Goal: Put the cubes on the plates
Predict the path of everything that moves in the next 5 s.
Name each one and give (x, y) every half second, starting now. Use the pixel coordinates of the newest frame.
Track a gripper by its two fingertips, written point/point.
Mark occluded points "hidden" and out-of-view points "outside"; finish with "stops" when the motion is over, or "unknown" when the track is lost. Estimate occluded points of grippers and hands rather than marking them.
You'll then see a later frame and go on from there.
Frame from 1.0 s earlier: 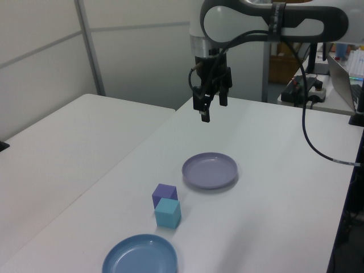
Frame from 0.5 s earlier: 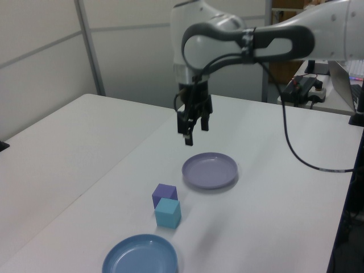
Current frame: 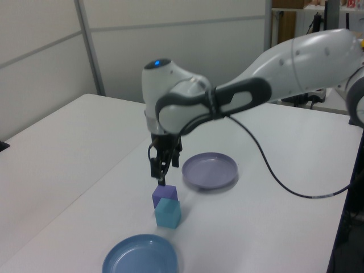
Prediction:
purple cube: (165, 197) (165, 197) (168, 188) (178, 160) (201, 164) (210, 167) stops
light blue cube: (168, 213) (168, 213) (171, 214) (171, 214) (171, 214) (171, 214) (171, 214) (173, 208) (169, 209) (167, 210) (158, 216)
gripper: (176, 167)/(163, 184) (173, 183)/(160, 201) (168, 189)/(160, 200) (185, 148)/(174, 157) (208, 157)/(198, 166) (208, 147)/(192, 160) (182, 187)/(164, 205) (186, 199)/(167, 218) (184, 197)/(166, 215) (175, 203)/(159, 218) (163, 202)/(150, 215)

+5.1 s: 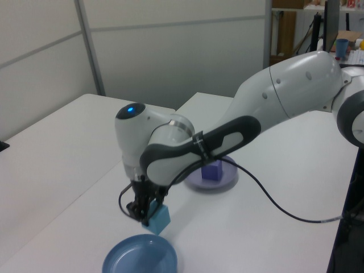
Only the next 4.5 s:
light blue cube: (155, 217) (150, 247) (150, 251) stops
gripper: (160, 210)/(147, 223) (153, 238)/(140, 254) (158, 214)/(137, 237) (202, 129)/(183, 144) (209, 122)/(191, 137) (211, 118)/(193, 134) stops

